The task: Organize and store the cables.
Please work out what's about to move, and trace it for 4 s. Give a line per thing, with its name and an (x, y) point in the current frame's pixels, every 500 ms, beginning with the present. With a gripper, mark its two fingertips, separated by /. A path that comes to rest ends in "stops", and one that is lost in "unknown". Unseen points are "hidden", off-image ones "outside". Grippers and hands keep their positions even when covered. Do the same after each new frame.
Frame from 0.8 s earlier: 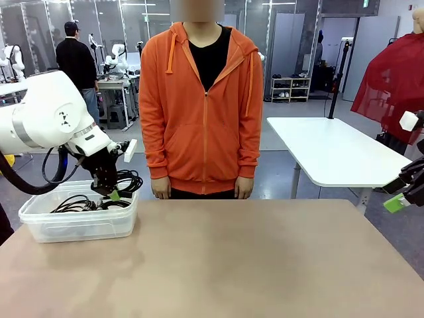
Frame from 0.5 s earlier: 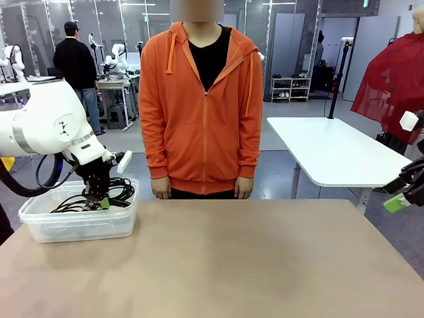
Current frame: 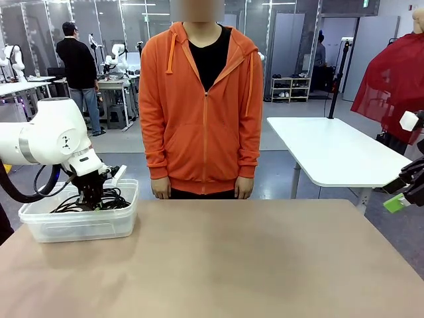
robot's left gripper: (97, 215)/(99, 212) (95, 215)/(101, 202) (93, 210)/(99, 197) (91, 200)/(97, 185) stops

